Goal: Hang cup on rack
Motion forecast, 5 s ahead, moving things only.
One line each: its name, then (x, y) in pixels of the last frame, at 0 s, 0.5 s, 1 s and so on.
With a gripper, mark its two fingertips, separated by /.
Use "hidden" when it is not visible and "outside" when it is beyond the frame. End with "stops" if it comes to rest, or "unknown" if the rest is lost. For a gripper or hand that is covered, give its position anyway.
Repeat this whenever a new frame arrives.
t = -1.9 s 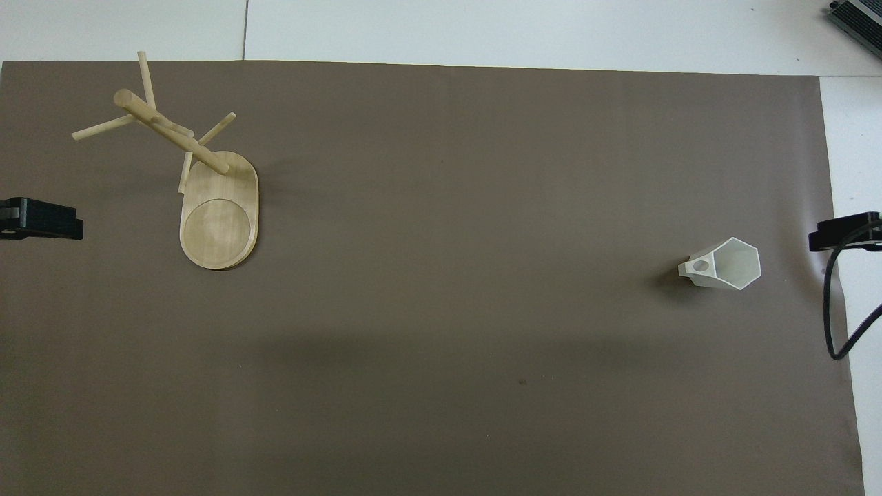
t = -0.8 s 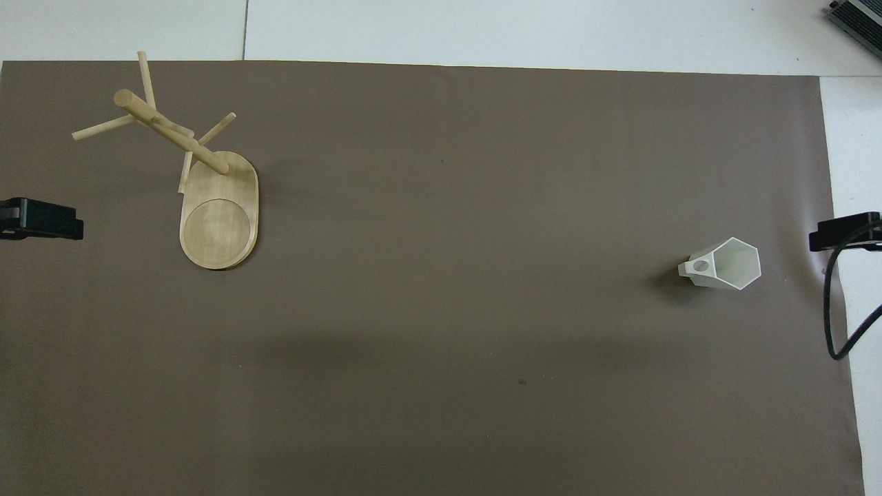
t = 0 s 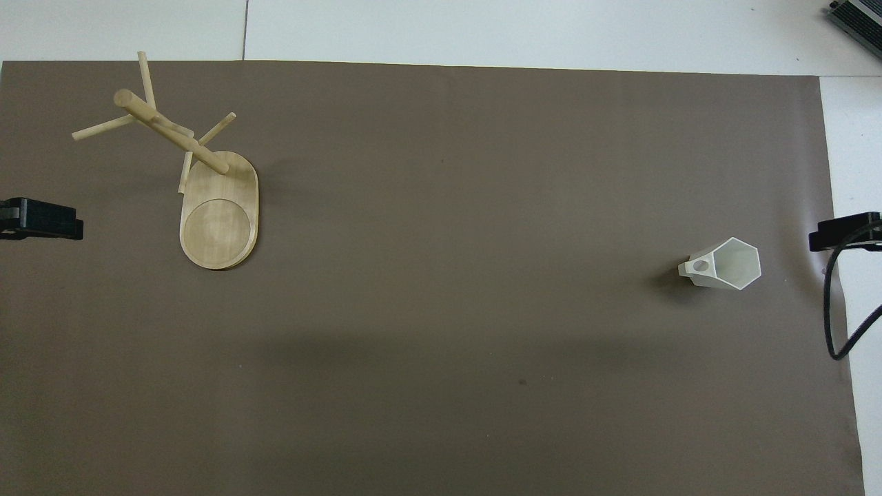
robot's right gripper: outside/(817, 242) outside/(817, 242) outside/(817, 242) outside/(817, 242) outside/(817, 242) outside/(807, 232) (855, 233)/(783, 231) (826, 253)/(763, 249) (803, 261)/(746, 257) (792, 263)/(737, 261) (794, 265)/(740, 264)

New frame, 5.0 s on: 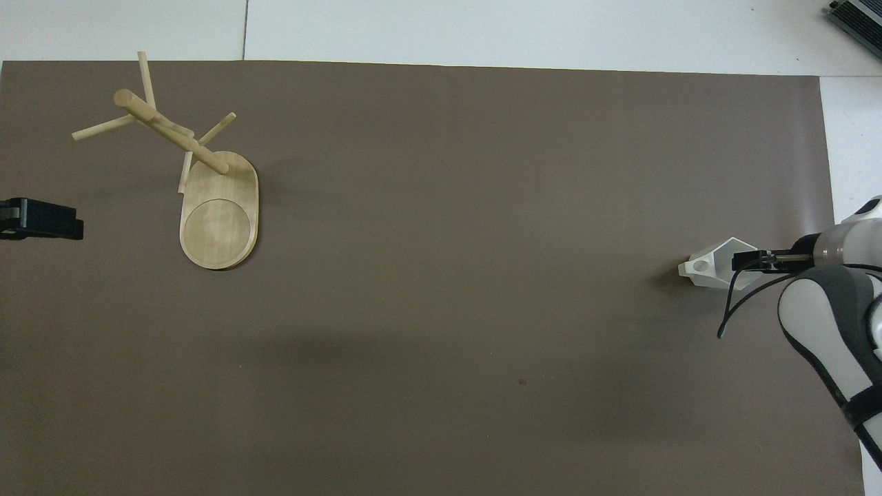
white faceted cup: (724, 265) (724, 265) (724, 265) (727, 267) (725, 276) (726, 277) (736, 270) (754, 254) (762, 243) (751, 257) (719, 264)
robot's left gripper: (73, 229)/outside (73, 229)/outside (72, 229)/outside (73, 229)/outside (73, 234)/outside (68, 234)/outside (87, 235)/(5, 238) (89, 235)/(7, 238) (107, 257)/(27, 263) (189, 278)/(120, 319) (244, 280)/(187, 335)
robot's right gripper: (794, 265)/(740, 264) (790, 267)/(739, 265) (781, 270)/(741, 269) (763, 279)/(745, 278) (755, 281)/(751, 281) (761, 280)/(757, 280) (771, 275)/(767, 275) (785, 261)/(781, 260) (796, 250)/(792, 250) (782, 267)/(777, 267) (744, 278)/(740, 277)

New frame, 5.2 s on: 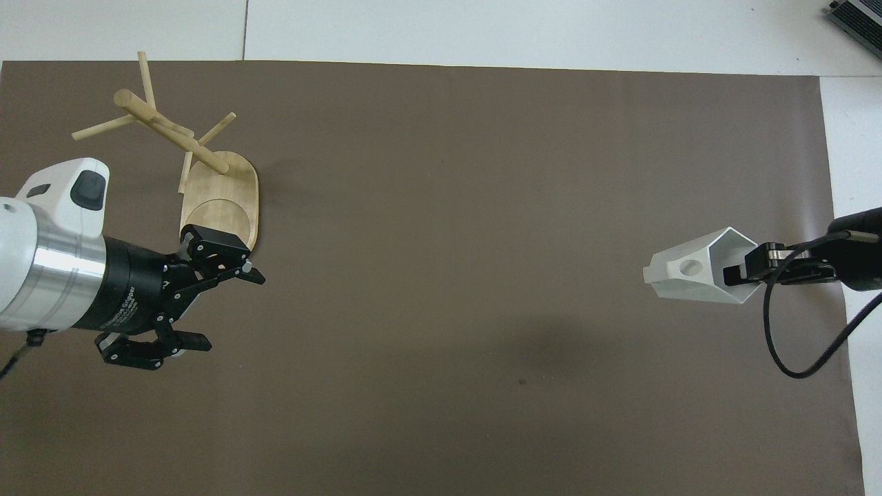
white faceted cup: (704, 267) (652, 266) (528, 274) (486, 250) (441, 213) (432, 219) (415, 231) (415, 230) (414, 232) (409, 246) (397, 261)
robot's left gripper: (258, 275)/(212, 341) (276, 250)/(252, 327) (321, 220)/(313, 298) (375, 225)/(369, 306) (356, 205)/(357, 284) (347, 165)/(355, 244) (373, 177)/(379, 256) (390, 190)/(392, 266) (396, 206)/(396, 267) (400, 215)/(398, 276) (362, 231)/(357, 290)
robot's right gripper: (717, 276)/(714, 275) (630, 278)/(627, 278) (549, 293)/(546, 291) (479, 259)/(476, 257) (470, 239)/(467, 237) (449, 255)/(445, 253) (446, 258)/(442, 256) (446, 258)/(442, 255) (446, 258)/(442, 256) (458, 269)/(426, 249) (473, 275)/(422, 243)

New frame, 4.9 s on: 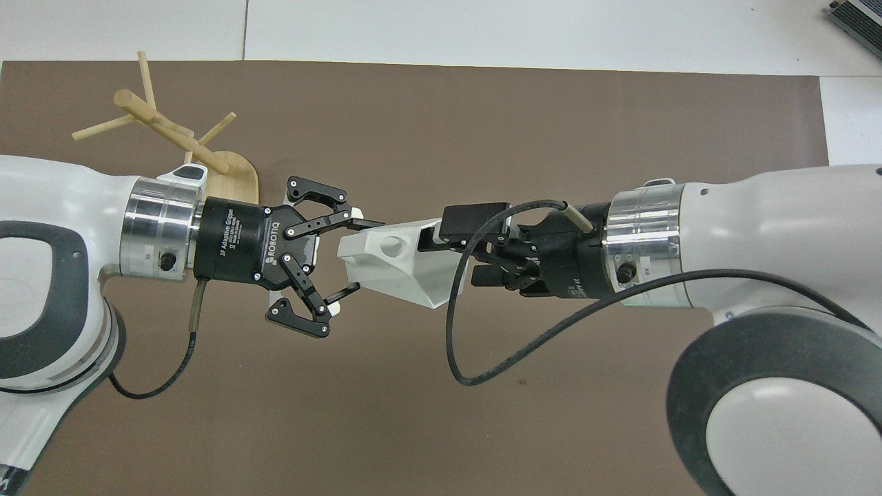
white faceted cup: (404, 262) (346, 256) (308, 245) (291, 233) (275, 214) (257, 192) (241, 176) (224, 159) (218, 154) (210, 147) (199, 139)
robot's left gripper: (369, 231)/(364, 290) (317, 233)/(315, 286) (281, 228)/(285, 276) (262, 223)/(275, 266) (238, 210)/(261, 243) (214, 190)/(245, 217) (203, 181)/(237, 203) (193, 172)/(229, 190) (185, 167)/(222, 182) (178, 164)/(216, 174) (175, 164)/(212, 170)
robot's right gripper: (472, 275)/(422, 243) (479, 270)/(430, 237) (522, 256)/(470, 229) (581, 230)/(521, 226) (647, 207)/(588, 223) (699, 206)/(641, 232) (724, 208)/(663, 236) (761, 228)/(695, 245) (798, 239)/(725, 251) (848, 243)/(773, 248) (863, 245)/(788, 247)

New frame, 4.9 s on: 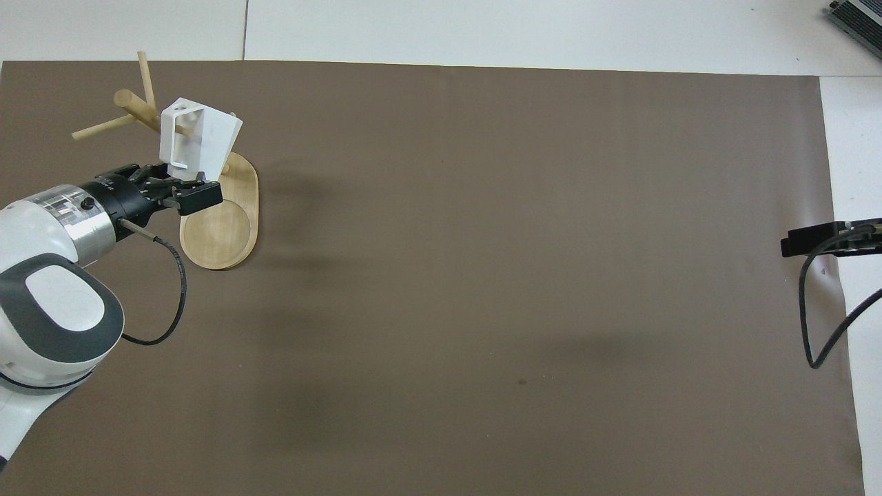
robot's left gripper: (176, 164)/(213, 171) (173, 163)/(211, 167) (158, 159)/(208, 164) (140, 174)/(188, 182) (106, 197)/(158, 218) (95, 191)/(142, 232) (63, 178)/(94, 239) (27, 164)/(43, 235) (60, 180)/(29, 242) (96, 192)/(33, 225) (110, 209)/(33, 222)
robot's right gripper: (863, 245)/(788, 247) (866, 246)/(790, 247) (865, 246)/(790, 247) (869, 246)/(796, 248) (870, 246)/(796, 248) (872, 247)/(799, 248) outside/(810, 249) stops

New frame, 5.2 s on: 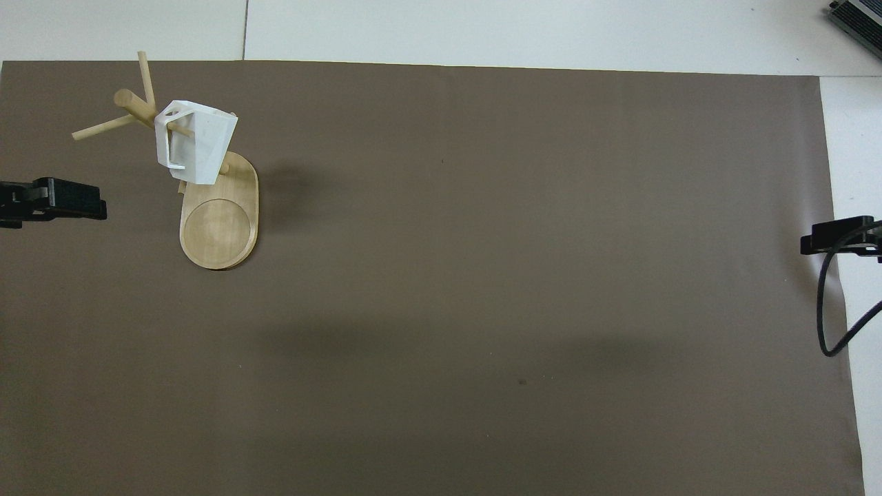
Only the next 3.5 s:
robot's left gripper: (100, 208)/(19, 218) (104, 222)/(21, 225) (114, 232)/(31, 235) (134, 244)/(54, 246) (129, 241)/(49, 243) (131, 242)/(52, 244) (132, 244)/(53, 246) (129, 251)/(48, 253)

